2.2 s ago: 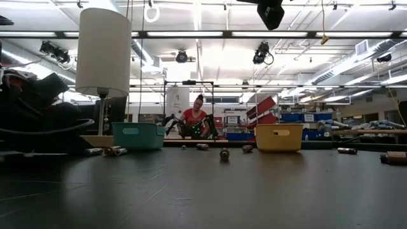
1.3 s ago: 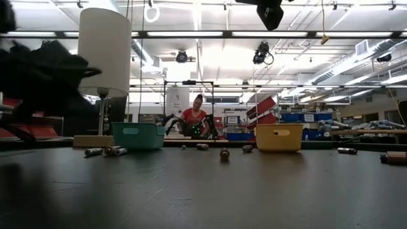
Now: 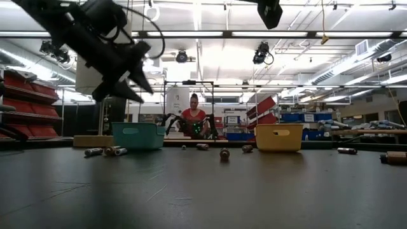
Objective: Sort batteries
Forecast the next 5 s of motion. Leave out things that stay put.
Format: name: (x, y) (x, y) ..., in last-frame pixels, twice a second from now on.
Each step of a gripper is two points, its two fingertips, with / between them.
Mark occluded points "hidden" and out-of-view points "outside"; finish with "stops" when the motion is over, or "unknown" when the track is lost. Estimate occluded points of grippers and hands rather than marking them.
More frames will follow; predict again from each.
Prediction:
left gripper: (144, 102)/(153, 94) (147, 83)/(156, 74) (151, 64)/(158, 54) (149, 62)/(156, 52) (148, 64)/(155, 54) (143, 68)/(151, 59) (141, 71)/(149, 62) (140, 72)/(147, 64) stops
right gripper: (237, 0)/(245, 0) (235, 53)/(238, 50) (233, 105)/(230, 101) (226, 142)/(223, 137) (212, 132)/(209, 125) (228, 140)/(223, 134) (220, 137)/(214, 128) (216, 157)/(212, 150) (214, 157)/(211, 151) (215, 157)/(212, 151) (214, 153)/(212, 149)

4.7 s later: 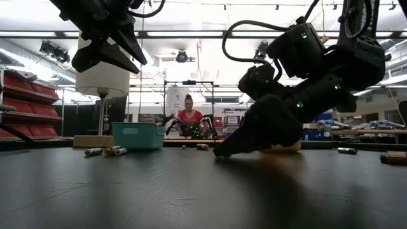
copper and black battery: (226, 153) (224, 149) (216, 122) hidden hidden hidden hidden hidden hidden hidden hidden
left gripper: (139, 73)/(146, 64) (139, 73)/(146, 64) (139, 73)/(146, 64) (139, 73)/(146, 64) (140, 71)/(147, 62) (135, 74)/(142, 66) (115, 92)/(120, 88) (97, 110)/(104, 106) (78, 129)/(88, 125) (80, 147)/(86, 138) (89, 157)/(93, 147)
right gripper: (216, 156)/(213, 151) (213, 151)/(211, 148) (209, 123)/(207, 119) (251, 97)/(248, 94) (261, 91)/(255, 83) (288, 88)/(279, 75) (341, 88)/(329, 70) (316, 70)/(309, 51) (291, 51)/(288, 32) (282, 43)/(281, 22) (281, 40)/(279, 16)

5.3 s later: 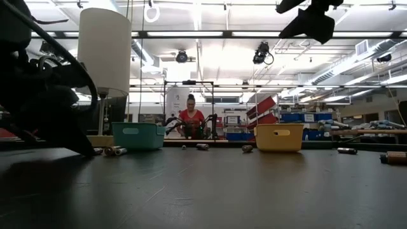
left gripper: (91, 156)/(97, 153) (88, 156)/(93, 153) (86, 151)/(92, 146) (104, 156)/(112, 153) (107, 156)/(117, 153) (109, 156)/(118, 153) (109, 156)/(118, 153) (93, 146)/(98, 142) (103, 110)/(107, 107) (125, 100)/(129, 97) (140, 95)/(145, 92)
right gripper: (278, 37)/(276, 12) (278, 36)/(276, 12) (278, 36)/(276, 12) (279, 32)/(278, 6) (278, 24)/(278, 8) (277, 15)/(276, 13) (278, 18)/(277, 15) (278, 19)/(277, 16) (274, 17)/(273, 14) (271, 14)/(269, 11) (270, 15)/(268, 12)

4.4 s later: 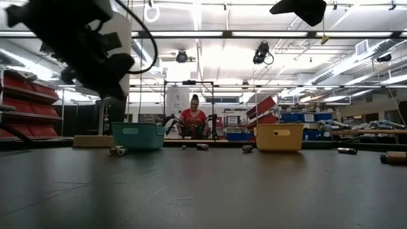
black and silver battery: hidden hidden hidden hidden hidden hidden hidden hidden (84, 151) (95, 151) (106, 151)
left gripper: (122, 101)/(126, 98) (137, 96)/(141, 93) (153, 92)/(157, 88) (133, 111)/(142, 107) (113, 130)/(128, 127) (104, 142)/(122, 139) (102, 149)/(121, 147) (95, 150)/(111, 148) (84, 146)/(94, 144) (86, 125)/(94, 122) (94, 128)/(106, 126)
right gripper: (271, 13)/(270, 11) (270, 14)/(268, 12) (269, 15)/(267, 13) (258, 21)/(258, 11) (248, 26)/(249, 8) (244, 27)/(246, 6) (244, 24)/(247, 3) (244, 22)/(247, 2) (244, 21)/(245, 3) (242, 18)/(245, 1) (241, 13)/(241, 6)

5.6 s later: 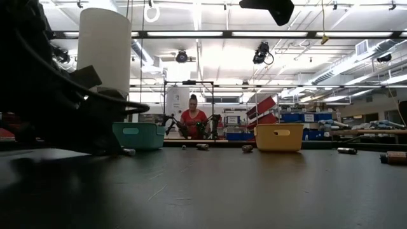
black and silver battery: hidden hidden hidden hidden hidden (24, 151) (43, 151) (63, 151) (83, 151) (103, 151) (99, 151)
left gripper: (107, 155)/(123, 153) (104, 155)/(114, 153) (98, 155)/(107, 152) (96, 155)/(102, 151) (87, 155)/(92, 150) (78, 107)/(83, 104) (39, 92)/(50, 87) (39, 122)/(57, 111) (40, 121)/(58, 111) (46, 118)/(65, 108) (47, 118)/(65, 108)
right gripper: (240, 6)/(239, 3) (241, 5)/(240, 2) (241, 4)/(240, 1) outside outside outside (229, 8)/(230, 3) (208, 46)/(208, 25) (158, 83)/(153, 69) (112, 120)/(107, 115) (118, 140)/(114, 135)

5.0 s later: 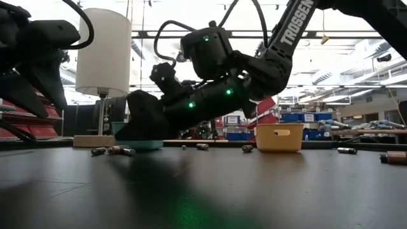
slim silver battery: (128, 152) hidden hidden hidden (129, 126) (132, 95) hidden hidden hidden hidden hidden
left gripper: (47, 118)/(65, 108) (48, 118)/(65, 108) (47, 118)/(65, 108) (46, 118)/(64, 109) (43, 119)/(59, 112) (44, 119)/(61, 111) (52, 117)/(69, 105) (63, 124)/(75, 111) (95, 139)/(105, 132) (106, 154)/(114, 150) (109, 156)/(117, 152)
right gripper: (118, 140)/(114, 135) (121, 158)/(115, 151) (121, 157)/(117, 151) (122, 152)/(119, 148) (125, 132)/(123, 129) (132, 96)/(129, 93) (143, 83)/(140, 79) (163, 38)/(159, 31) (204, 5)/(206, 0) (223, 3)/(225, 0) (226, 1)/(228, 0)

